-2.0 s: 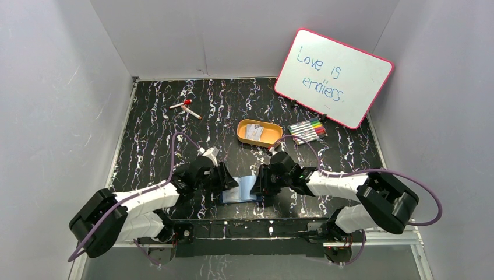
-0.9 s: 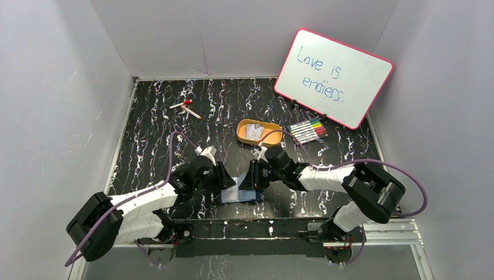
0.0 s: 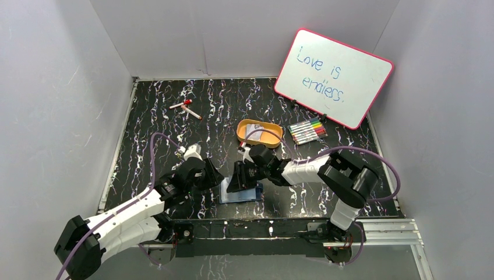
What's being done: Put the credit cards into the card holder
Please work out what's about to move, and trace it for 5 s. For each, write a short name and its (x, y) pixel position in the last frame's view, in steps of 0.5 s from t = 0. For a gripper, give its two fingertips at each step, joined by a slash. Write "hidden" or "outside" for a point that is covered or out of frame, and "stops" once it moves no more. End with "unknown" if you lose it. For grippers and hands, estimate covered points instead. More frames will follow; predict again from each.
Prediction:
robot's left gripper: (214, 179)/(222, 176) (214, 178)/(222, 175) (222, 175)/(230, 173) (223, 175)/(231, 173) (225, 177)/(233, 175) (226, 177)/(233, 175) (225, 178)/(233, 176) (225, 178)/(233, 176) (225, 178)/(233, 176) (224, 177)/(231, 176) (219, 175)/(227, 173)
robot's right gripper: (227, 190)/(232, 190) (223, 191)/(230, 189) (257, 148)/(266, 148) (263, 126)/(272, 131) (258, 129)/(267, 133) (254, 130)/(261, 134) (257, 131)/(261, 133) (261, 131)/(263, 132) (262, 128)/(262, 128) (262, 127)/(262, 127) (263, 117)/(263, 117)

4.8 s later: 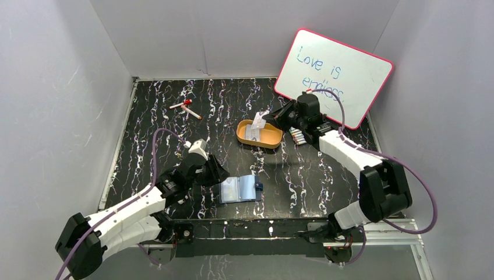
silver credit card: (260, 120) (256, 132) (260, 186) (251, 184) (245, 183) (244, 185) (244, 187) stops
robot's left gripper: (221, 175)/(228, 173) (216, 174)/(223, 172) (218, 184)/(227, 181) (219, 186)/(226, 183) (218, 187)/(225, 184) stops
robot's right gripper: (264, 117)/(264, 117) (259, 128)/(259, 128) (260, 182)/(260, 182) (252, 179)/(252, 179) (245, 177)/(245, 177) (245, 180)/(245, 180) (245, 183)/(245, 183) stops

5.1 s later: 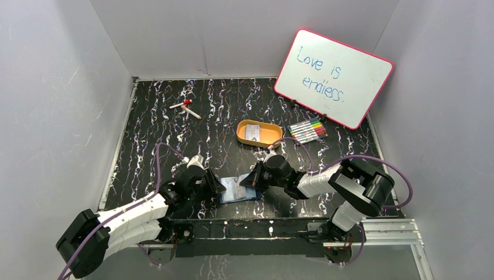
robot's right gripper: (241, 183)/(241, 183) (238, 186)/(238, 186) (239, 186)/(239, 186) (243, 184)/(243, 184) (243, 184)/(243, 184) (240, 186)/(243, 188) (236, 185)/(243, 188) (232, 185)/(239, 187) stops

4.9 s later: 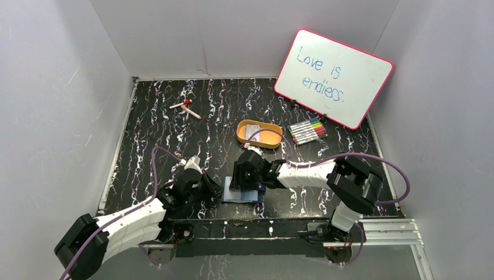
blue card holder: (242, 190) (243, 187) (242, 187) (242, 187) (242, 187) (239, 188) (237, 189) (232, 189) stops
robot's left gripper: (222, 188)/(223, 188) (223, 187)/(224, 186) (220, 186)/(221, 185) (214, 191)/(222, 187) (212, 192)/(220, 188) (211, 192)/(219, 188) (217, 191)/(225, 187) (219, 190)/(225, 187) (217, 189)/(223, 187) (208, 189)/(215, 185) (205, 186)/(213, 182)
robot's right gripper: (230, 187)/(239, 188) (231, 182)/(246, 181) (245, 175)/(260, 172) (254, 181)/(267, 178) (261, 181)/(266, 180) (264, 180)/(264, 180) (259, 184)/(259, 184) (233, 181)/(233, 181) (220, 182)/(220, 182) (214, 182)/(221, 181) (215, 174)/(229, 170)

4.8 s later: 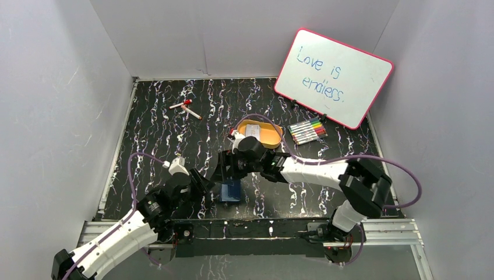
blue card holder: (230, 190) (231, 188) (227, 187) (226, 184) (225, 181) (224, 179) stops
robot's left gripper: (205, 188)/(213, 183) (205, 186)/(213, 181) (209, 190)/(217, 186) (214, 191)/(219, 188) (220, 191)/(221, 190) (211, 192)/(218, 189) (212, 181)/(219, 178) (216, 176)/(218, 174) (213, 179)/(215, 178) stops
robot's right gripper: (211, 179)/(224, 175) (240, 178)/(251, 176) (238, 190)/(249, 188) (229, 187)/(242, 186) (224, 182)/(234, 182) (222, 180)/(233, 179) (222, 180)/(233, 179) (222, 180)/(233, 179) (222, 184)/(235, 182) (225, 183)/(235, 184) (224, 178)/(233, 180)

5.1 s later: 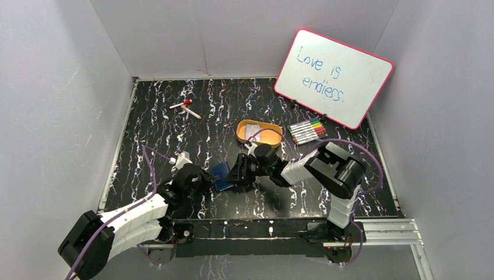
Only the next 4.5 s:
blue card holder: (222, 176) (222, 176) (222, 176) (223, 163) (231, 125) (241, 109) (248, 101) (249, 99) (247, 97) (248, 95)
robot's left gripper: (214, 178)/(215, 177) (214, 178)/(215, 177) (214, 178)/(215, 177) (206, 181)/(213, 175) (195, 135)/(210, 122) (216, 122)/(230, 107) (224, 116)/(237, 100) (223, 107)/(229, 89) (234, 102)/(239, 83) (238, 101)/(243, 88)
robot's right gripper: (225, 179)/(231, 180) (223, 182)/(227, 183) (224, 182)/(226, 183) (226, 177)/(226, 177) (242, 137)/(243, 136) (254, 117)/(255, 116) (257, 109)/(258, 108) (258, 108)/(259, 107) (256, 102)/(257, 101) (256, 100)/(257, 98)

